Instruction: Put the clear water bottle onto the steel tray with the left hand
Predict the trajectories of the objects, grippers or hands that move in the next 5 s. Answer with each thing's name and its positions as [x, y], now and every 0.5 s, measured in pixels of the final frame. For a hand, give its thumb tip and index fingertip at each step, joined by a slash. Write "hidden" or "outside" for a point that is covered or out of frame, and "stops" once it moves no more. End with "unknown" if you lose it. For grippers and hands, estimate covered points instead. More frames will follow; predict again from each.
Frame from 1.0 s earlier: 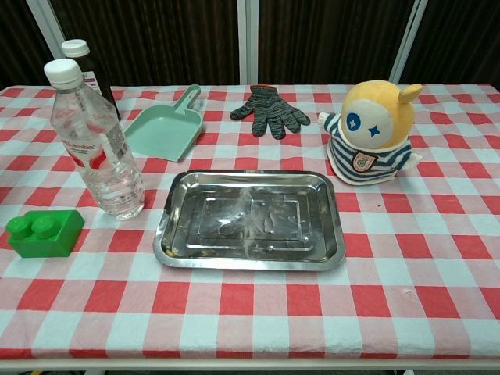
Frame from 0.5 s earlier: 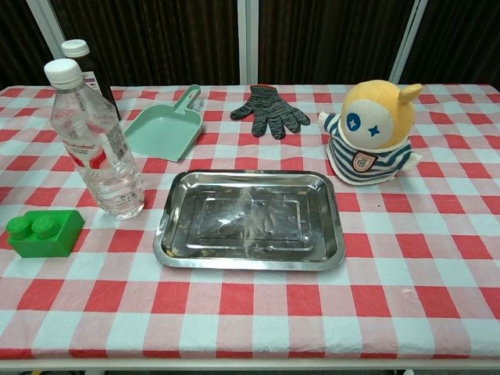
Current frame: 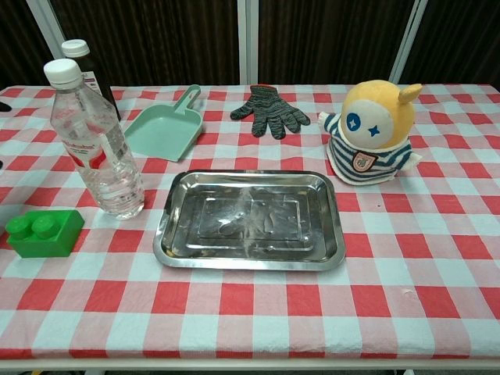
clear water bottle: [97, 143] [97, 143] [98, 143] [101, 141] [100, 134] [107, 37] [97, 56] [86, 77] [87, 48] [89, 48] [108, 55]
left robot hand: [2, 165]/[11, 109] [54, 179]/[56, 98] [87, 177]/[83, 101] [113, 168]/[106, 105] [120, 143]/[109, 94] [126, 28]/[114, 18] [121, 46]/[107, 7] [110, 75]/[95, 31] [110, 41]/[95, 0] [109, 37]/[95, 0] [129, 44]/[116, 0]

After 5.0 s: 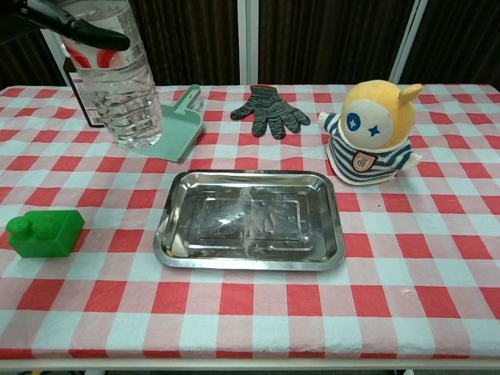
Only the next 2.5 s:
clear water bottle: [108, 55] [172, 107] [213, 144] [208, 155] stops
left robot hand: [129, 44]/[116, 0] [197, 107]/[184, 60] [240, 159]/[230, 107] [232, 167]/[227, 111] [229, 152]/[241, 77] outside

